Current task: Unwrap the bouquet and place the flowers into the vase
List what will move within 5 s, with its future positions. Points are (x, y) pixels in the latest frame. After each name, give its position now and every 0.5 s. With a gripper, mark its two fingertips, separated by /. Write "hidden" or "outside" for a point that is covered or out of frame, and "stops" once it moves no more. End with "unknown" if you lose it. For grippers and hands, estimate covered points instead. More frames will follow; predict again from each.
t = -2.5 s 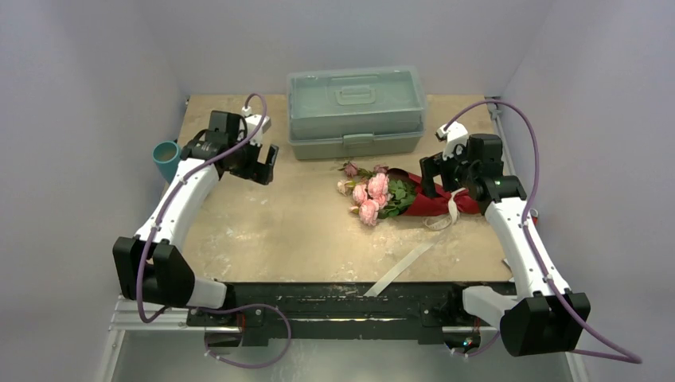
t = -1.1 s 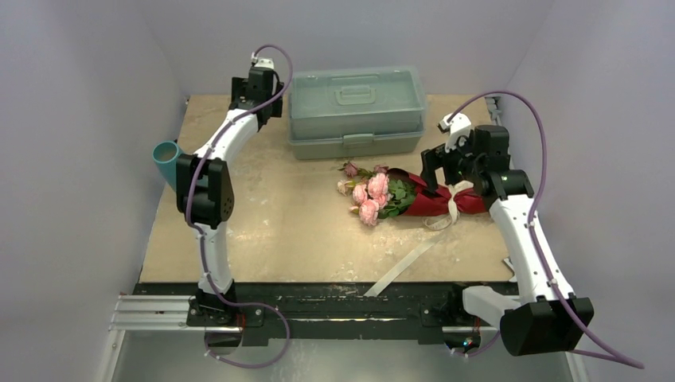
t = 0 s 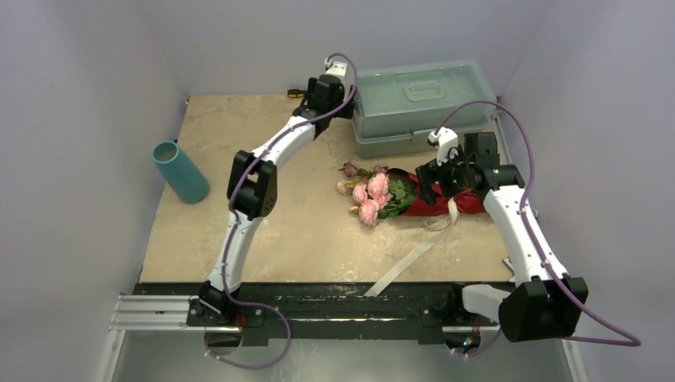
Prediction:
translucent green toolbox: (424, 108) (430, 107) (430, 107) (432, 106) (442, 103) (466, 95) stops
pink bouquet in red wrapping: (418, 195) (418, 195) (418, 195) (418, 195) (418, 195) (418, 195) (418, 195) (418, 195) (418, 195) (414, 190) (389, 176)
cream ribbon: (433, 227) (433, 227) (433, 227) (433, 227) (433, 227) (433, 227) (433, 227) (433, 227) (433, 227) (429, 225) (404, 219)
robot's left gripper: (322, 101)/(350, 107) (302, 91)/(330, 95) (239, 88)/(269, 87) (240, 104)/(269, 102) (245, 108)/(273, 106) (249, 121)/(276, 121) (293, 151)/(315, 170) (380, 206)/(385, 227) (404, 209)/(408, 221) (393, 203)/(393, 204) (358, 179)/(358, 180)
robot's right gripper: (420, 195)/(445, 180) (391, 179)/(414, 164) (324, 158)/(345, 142) (313, 144)/(335, 132) (336, 126)/(358, 116) (364, 109)/(388, 100) (379, 116)/(400, 98) (423, 166)/(443, 151) (441, 169)/(463, 156) (445, 168)/(466, 154) (444, 175)/(464, 161)

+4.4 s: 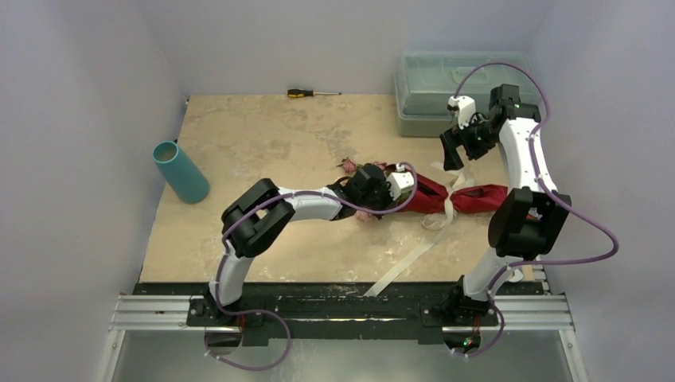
pink bouquet in red wrapping: (417, 192) (394, 177) (357, 167) (344, 159) (335, 167) (328, 174) stops
cream ribbon: (432, 226) (409, 220) (369, 213) (351, 210) (344, 213) (339, 215) (339, 215) (338, 216) (335, 217) (330, 214) (328, 213)
robot's left gripper: (397, 208)/(398, 208) (364, 182)/(364, 183) (320, 162)/(320, 163) (302, 142)/(310, 152) (293, 149)/(310, 165) (298, 200)/(306, 205) (306, 206)/(313, 211) (314, 205)/(317, 207) (310, 207)/(311, 207) (299, 204)/(300, 205) (297, 200)/(298, 201)
robot's right gripper: (445, 168)/(466, 154) (445, 173)/(465, 159) (422, 190)/(439, 175) (387, 196)/(401, 184) (368, 214)/(379, 203) (356, 222)/(365, 209) (369, 196)/(381, 179) (372, 200)/(379, 188) (374, 205)/(380, 196) (378, 196)/(378, 196) (382, 186)/(382, 186)

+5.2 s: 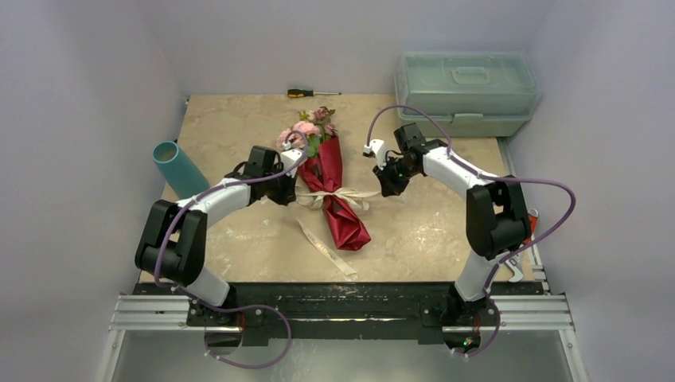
robot's left gripper: (294, 198)/(294, 198) (286, 195)/(287, 196) (298, 160)/(316, 184) (345, 180)/(354, 207) (339, 186)/(344, 214) (333, 185)/(337, 214) (327, 185)/(331, 212) (326, 185)/(330, 212) (322, 181)/(329, 209) (328, 179)/(329, 188) (339, 200)/(338, 206)
robot's right gripper: (384, 194)/(384, 194) (389, 200)/(389, 200) (389, 200)/(390, 200) (385, 200)/(385, 200) (386, 195)/(386, 195) (387, 191)/(387, 191) (398, 184)/(398, 184) (408, 179)/(408, 179) (381, 196)/(390, 188) (354, 205)/(361, 200) (354, 209)/(354, 209)

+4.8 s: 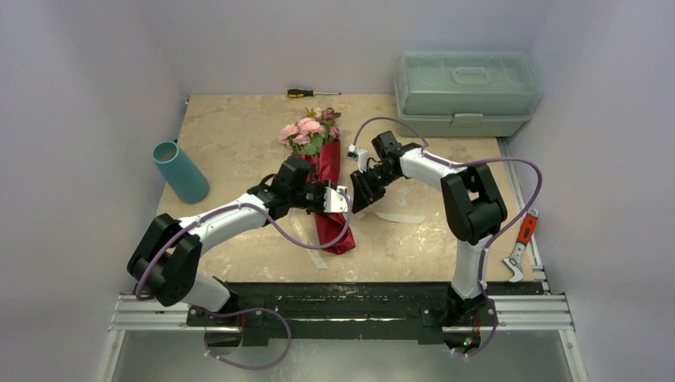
robot's left gripper: (337, 196)/(337, 202) (346, 200)/(345, 207) (351, 197)/(349, 205) (351, 197)/(351, 198) (331, 176)/(331, 177) (312, 181)/(320, 195) (347, 182)/(348, 203) (344, 196)/(345, 201) (336, 191)/(336, 191) (347, 169)/(347, 170) (345, 166)/(345, 166)
robot's right gripper: (353, 211)/(357, 209) (354, 208)/(354, 208) (355, 202)/(356, 202) (357, 202)/(358, 202) (363, 203)/(363, 203) (363, 205)/(363, 205) (361, 204)/(362, 204) (361, 204)/(361, 204) (360, 205)/(362, 204) (357, 189)/(370, 179) (347, 182)/(358, 173)

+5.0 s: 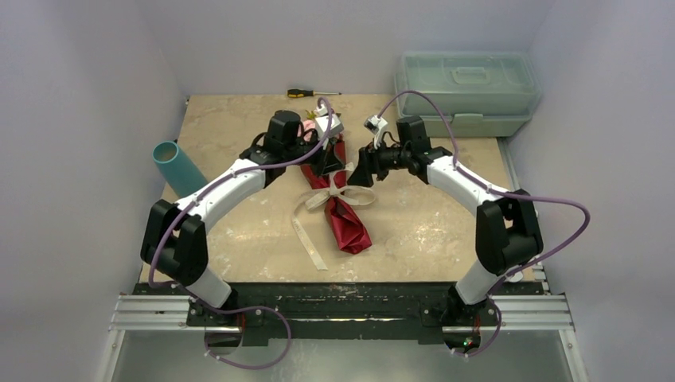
cream ribbon: (329, 204) (329, 204) (330, 202) (331, 201) (332, 200) (335, 196) (340, 191) (347, 184) (355, 185) (356, 192) (355, 199)
robot's left gripper: (345, 166)/(345, 166) (346, 168)/(347, 169) (320, 153)/(334, 179) (328, 172)/(337, 200) (333, 184)/(338, 212) (333, 185)/(337, 213) (330, 185)/(334, 212) (327, 184)/(330, 212) (325, 184)/(327, 212) (327, 167)/(332, 195) (302, 174)/(310, 191)
robot's right gripper: (347, 182)/(357, 173) (346, 173)/(347, 172) (348, 171)/(349, 170) (354, 166)/(354, 166) (364, 157)/(364, 157) (374, 138)/(374, 138) (380, 122)/(380, 122) (404, 100)/(404, 100) (424, 93)/(424, 93) (423, 157)/(424, 157) (423, 158)/(423, 158)

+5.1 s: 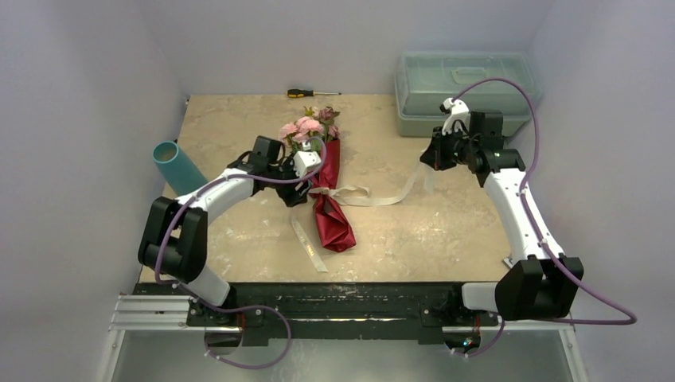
cream ribbon: (354, 201) (356, 195) (360, 185) (359, 179) (357, 171) (353, 165) (359, 161) (363, 163) (363, 180) (365, 194) (365, 194)
robot's left gripper: (299, 184)/(307, 200) (303, 190)/(303, 191) (316, 139)/(316, 140) (312, 129)/(313, 130) (298, 100)/(299, 101) (286, 79)/(286, 79) (289, 114)/(289, 115) (262, 144)/(263, 144) (280, 145)/(293, 156) (331, 180)/(334, 183) (331, 184)/(336, 187)
robot's right gripper: (422, 157)/(422, 157) (420, 147)/(420, 147) (419, 146)/(419, 146) (421, 145)/(421, 145) (425, 138)/(425, 138) (428, 138)/(428, 138) (445, 112)/(446, 112) (449, 91)/(450, 91) (446, 138)/(453, 136) (406, 169)/(417, 164) (371, 179)/(379, 176)

